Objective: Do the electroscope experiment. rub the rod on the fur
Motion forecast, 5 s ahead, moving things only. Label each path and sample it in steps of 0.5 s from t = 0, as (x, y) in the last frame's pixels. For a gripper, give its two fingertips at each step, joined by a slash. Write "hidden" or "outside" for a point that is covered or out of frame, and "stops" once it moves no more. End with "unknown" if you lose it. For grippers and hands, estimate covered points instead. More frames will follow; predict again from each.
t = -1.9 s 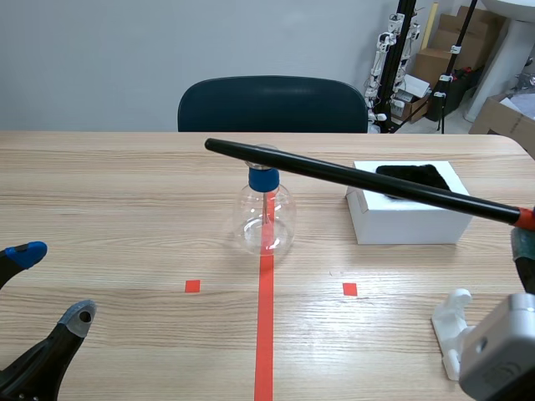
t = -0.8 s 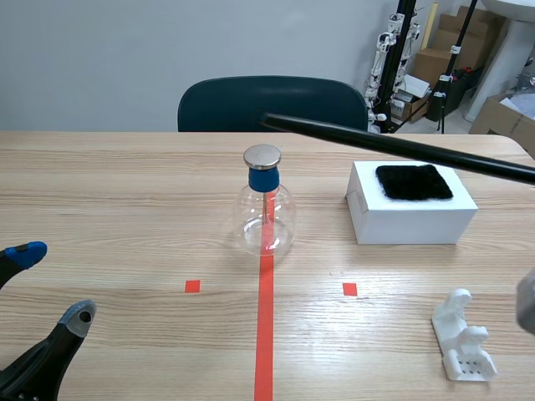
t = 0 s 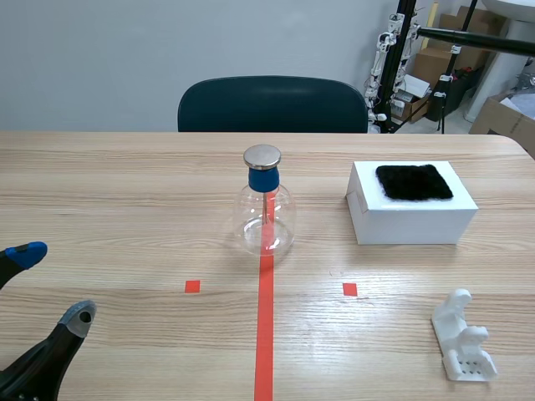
black rod with red end: (532, 49) (525, 79) (507, 79) (500, 104) (509, 128) (519, 139) (509, 141) (506, 138) (502, 139) (504, 138) (513, 134)

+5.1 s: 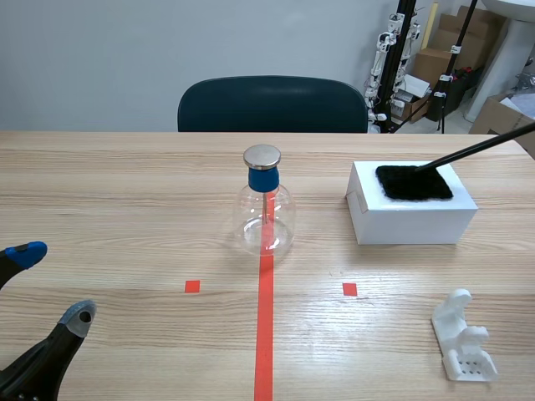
black rod with red end: (515, 134) (508, 137) (502, 140) hidden hidden hidden (435, 49) (343, 109) (288, 170) (283, 179) (283, 179)
robot's right gripper: outside outside outside outside outside outside outside (530, 153)/outside (486, 199)/(499, 185) (481, 202)/(494, 188) (481, 202)/(494, 188)

